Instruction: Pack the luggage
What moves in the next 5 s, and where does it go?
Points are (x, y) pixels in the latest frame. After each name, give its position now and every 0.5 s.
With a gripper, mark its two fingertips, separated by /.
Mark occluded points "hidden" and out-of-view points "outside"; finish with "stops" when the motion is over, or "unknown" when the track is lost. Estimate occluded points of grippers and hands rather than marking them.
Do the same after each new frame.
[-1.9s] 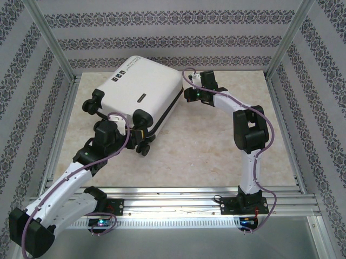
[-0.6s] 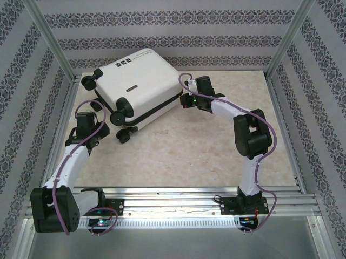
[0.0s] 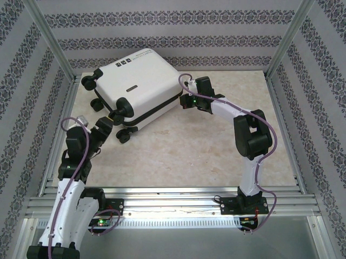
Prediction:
white hard-shell suitcase: (136, 91) (137, 91) (137, 92) (138, 91) (143, 89) (149, 91) (150, 96) (146, 93) (142, 91) stops
robot's left gripper: (105, 129)/(111, 120) (121, 122)/(124, 111) (116, 119)/(119, 109) (112, 116)/(114, 108) (115, 108)/(116, 102) (121, 113)/(125, 108) (120, 120)/(123, 117) (114, 118)/(117, 114) (99, 109)/(102, 104) (91, 98)/(103, 91) (147, 69)/(161, 70)
robot's right gripper: (180, 101)/(180, 101) (181, 102)/(181, 102) (181, 102)/(181, 102) (181, 103)/(181, 103) (182, 104)/(182, 103) (188, 109)/(188, 109) (193, 111)/(193, 111) (195, 104)/(195, 104) (187, 107)/(187, 107) (185, 108)/(185, 108) (184, 109)/(184, 109)

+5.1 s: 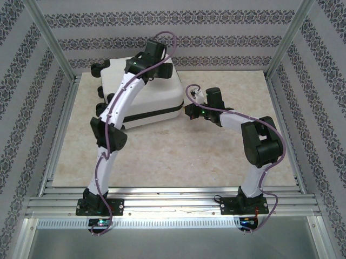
white hard-shell suitcase: (141, 91) (141, 91) (139, 92) (133, 96) (130, 99) (130, 99) (130, 99) (130, 99) (129, 99) stops
robot's left gripper: (152, 68)/(166, 70) (163, 74)/(178, 77) (167, 80)/(179, 84) (160, 94)/(171, 97) (157, 98)/(168, 101) stops
robot's right gripper: (184, 109)/(184, 109) (183, 109)/(183, 109) (182, 111)/(182, 111) (176, 122)/(176, 122) (174, 125)/(174, 125) (177, 121)/(177, 121) (172, 132)/(177, 129) (167, 129)/(171, 125) (166, 129)/(166, 128) (171, 128)/(171, 128) (171, 128)/(171, 128)

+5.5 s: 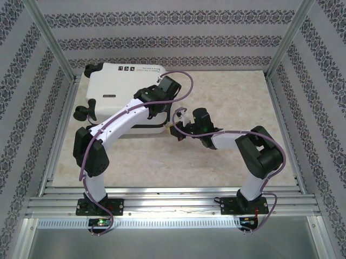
white hard-shell suitcase: (125, 99) (125, 99) (125, 99) (125, 99) (126, 98) (126, 98) (127, 98) (128, 98) (127, 98) (124, 101) (118, 106)
robot's left gripper: (151, 97)/(164, 101) (151, 97)/(164, 102) (151, 98)/(164, 102) (151, 98)/(164, 102) (151, 99)/(163, 102) (152, 98)/(164, 100) (153, 97)/(165, 100) (154, 97)/(165, 99) (154, 98)/(165, 100) (150, 104)/(160, 106) (138, 116)/(149, 117)
robot's right gripper: (168, 128)/(168, 128) (164, 129)/(165, 128) (162, 131)/(164, 129) (164, 128)/(164, 128) (168, 128)/(168, 128) (170, 126)/(170, 126) (173, 123)/(173, 123) (175, 115)/(175, 115) (172, 111)/(172, 111) (168, 118)/(168, 118) (162, 123)/(162, 123)

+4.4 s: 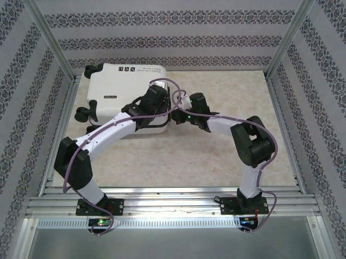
white hard-shell suitcase: (126, 99) (118, 106) (118, 106) (115, 107) (105, 112) (104, 112) (106, 110) (115, 104) (126, 98) (138, 94) (148, 91)
robot's left gripper: (153, 101)/(163, 103) (138, 115)/(149, 117) (138, 115)/(149, 116) (135, 115)/(149, 116) (105, 127)/(121, 122) (91, 138)/(109, 129) (80, 147)/(99, 134) (91, 133)/(107, 123) (109, 129)/(124, 121) (110, 126)/(126, 118) (120, 106)/(137, 101)
robot's right gripper: (170, 114)/(170, 114) (162, 127)/(162, 127) (173, 83)/(173, 83) (174, 85)/(176, 85) (162, 72)/(167, 73) (146, 88)/(151, 86) (143, 93)/(147, 90) (153, 93)/(157, 89) (166, 106)/(170, 104) (171, 124)/(176, 121) (172, 130)/(177, 126)

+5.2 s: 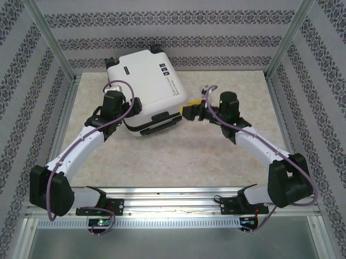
white hard-shell suitcase: (148, 91) (148, 91) (149, 97) (152, 106) (152, 106) (150, 104) stops
robot's left gripper: (118, 107)/(136, 102) (112, 108)/(130, 102) (124, 105)/(138, 101) (117, 117)/(135, 113) (139, 115)/(158, 120) (139, 118)/(158, 122) (138, 115)/(157, 120) (149, 113)/(167, 119) stops
robot's right gripper: (180, 109)/(188, 105) (175, 91)/(186, 91) (179, 101)/(186, 101) (182, 120)/(191, 118) (194, 138)/(199, 137) (189, 138)/(196, 136) (184, 135)/(190, 132) (187, 134)/(187, 134) (188, 134)/(188, 134) (185, 139)/(185, 139) (177, 145)/(177, 145)

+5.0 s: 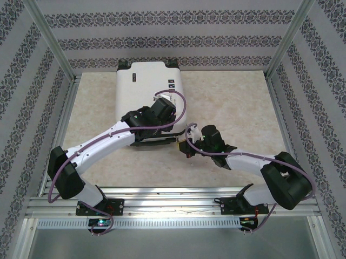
white hard-shell suitcase: (151, 103) (152, 102) (151, 101) (151, 101) (153, 101) (164, 101) (176, 104) stops
robot's left gripper: (151, 113)/(169, 119) (151, 111)/(169, 116) (107, 107)/(130, 105) (111, 114)/(130, 111) (118, 114)/(133, 110) (132, 114)/(147, 112) (141, 117)/(158, 115) (110, 116)/(132, 114) (87, 121)/(108, 114) (86, 124)/(106, 119) (99, 126)/(117, 125)
robot's right gripper: (177, 145)/(177, 145) (174, 147)/(179, 143) (182, 125)/(195, 120) (175, 102)/(188, 103) (175, 105)/(184, 106) (189, 110)/(199, 111) (201, 114)/(212, 116) (215, 113)/(229, 116) (227, 117)/(242, 123) (231, 118)/(246, 125) (234, 120)/(250, 128)

